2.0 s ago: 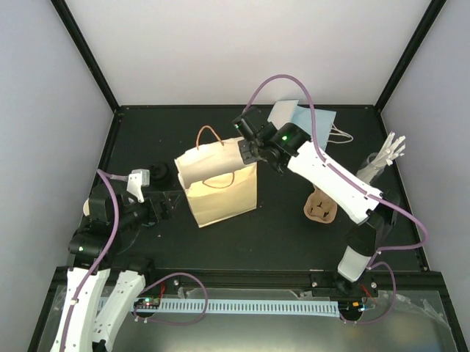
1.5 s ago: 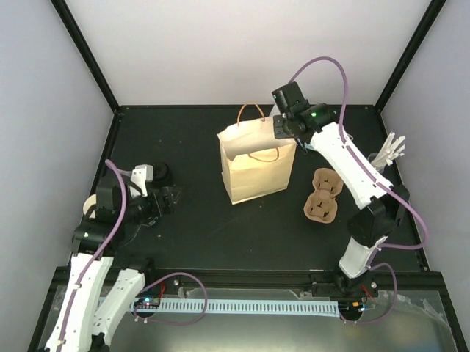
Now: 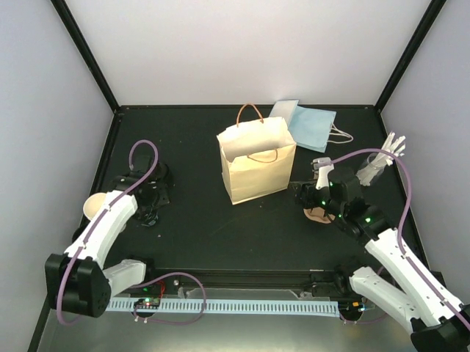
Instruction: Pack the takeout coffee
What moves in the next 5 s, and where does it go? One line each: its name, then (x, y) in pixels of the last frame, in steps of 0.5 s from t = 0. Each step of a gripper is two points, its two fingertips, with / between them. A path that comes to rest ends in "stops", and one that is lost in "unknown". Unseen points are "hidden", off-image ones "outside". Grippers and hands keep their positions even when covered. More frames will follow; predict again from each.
black coffee cup: (148, 215) (162, 216) (177, 217) (202, 223) (231, 226) (235, 227) stops
left gripper: (156, 208)/(153, 219) (170, 209)/(166, 221) (184, 210)/(179, 223) (208, 217)/(200, 229) (236, 223)/(229, 235) (239, 226)/(231, 237) (242, 222)/(233, 234) (210, 183)/(208, 205) (175, 162)/(168, 186) (167, 156)/(151, 177) (166, 156)/(150, 176)
right gripper: (289, 183)/(296, 201) (290, 182)/(297, 201) (290, 181)/(297, 201) (289, 183)/(297, 203) (289, 185)/(296, 205) (289, 186)/(296, 205) (289, 186)/(296, 205) (282, 191)/(290, 209) (279, 198)/(288, 217) stops

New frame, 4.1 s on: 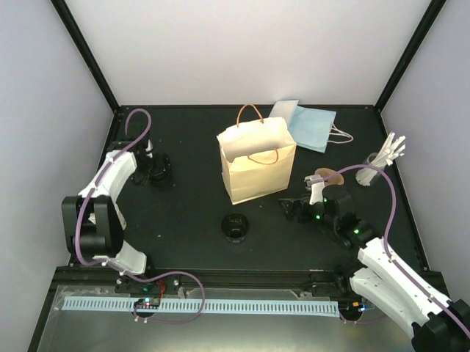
left gripper: (165, 157)/(158, 181) (166, 156)/(150, 177) stops

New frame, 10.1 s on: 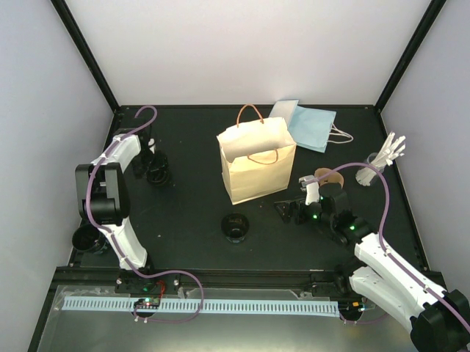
stack of black lids: (158, 175) (162, 178) (176, 180) (189, 193) (192, 194) (192, 194) (191, 195) (183, 195) (164, 181) (158, 172) (158, 173)
black cup lid: (159, 177) (164, 179) (179, 181) (194, 193) (197, 194) (197, 195) (200, 205) (205, 231) (197, 241) stops
left gripper: (167, 164)/(149, 177) (168, 168)/(155, 184) (178, 170)/(172, 189) (190, 184)/(186, 200) (193, 186)/(189, 201) (193, 186)/(189, 201) (191, 187)/(187, 202) (185, 187)/(180, 202) (170, 172)/(157, 187) (168, 163)/(148, 173) (169, 162)/(147, 174)
right gripper: (273, 203)/(285, 222) (272, 204)/(284, 223) (260, 207)/(276, 225) (216, 203)/(234, 216) (199, 201)/(216, 213) (199, 195)/(212, 208) (201, 192)/(214, 205) (208, 191)/(220, 206) (224, 196)/(240, 213) (248, 205)/(267, 227) (250, 205)/(269, 228)

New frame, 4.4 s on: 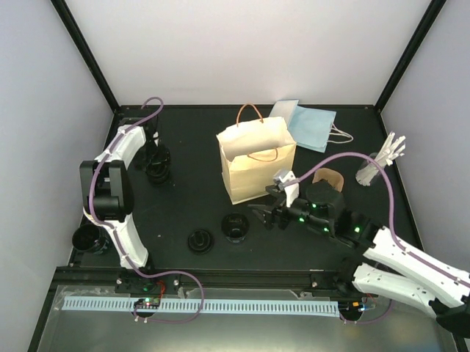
left gripper: (168, 163)/(148, 172) (169, 162)/(147, 174) (170, 162)/(146, 176) (174, 168)/(151, 185) (193, 208)/(180, 226) (205, 233)/(199, 252) (206, 233)/(199, 252) (207, 234)/(200, 251) (207, 234)/(201, 250) stops
right gripper: (248, 205)/(267, 227) (250, 205)/(268, 228) (252, 205)/(270, 229) (255, 205)/(273, 229) (267, 203)/(281, 228) (273, 202)/(285, 227) (271, 201)/(282, 226) (269, 200)/(280, 224) stops

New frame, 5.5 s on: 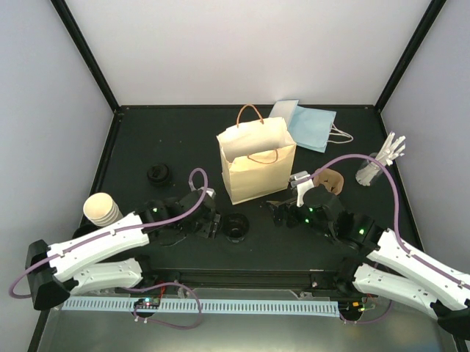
black cup lid: (209, 224) (221, 223) (234, 224) (236, 226) (236, 226) (236, 227) hidden hidden hidden hidden hidden
left gripper: (219, 216)/(214, 237) (229, 217)/(220, 238) (241, 219)/(229, 240) (244, 221)/(231, 241) (245, 222)/(232, 241) (246, 223)/(233, 241) (250, 227)/(237, 242) stops
right gripper: (266, 202)/(277, 225) (262, 203)/(274, 227) (259, 210)/(267, 229) (255, 212)/(264, 230) (254, 214)/(263, 231) (253, 215)/(263, 232) (253, 216)/(261, 232) (254, 218)/(260, 231) stops

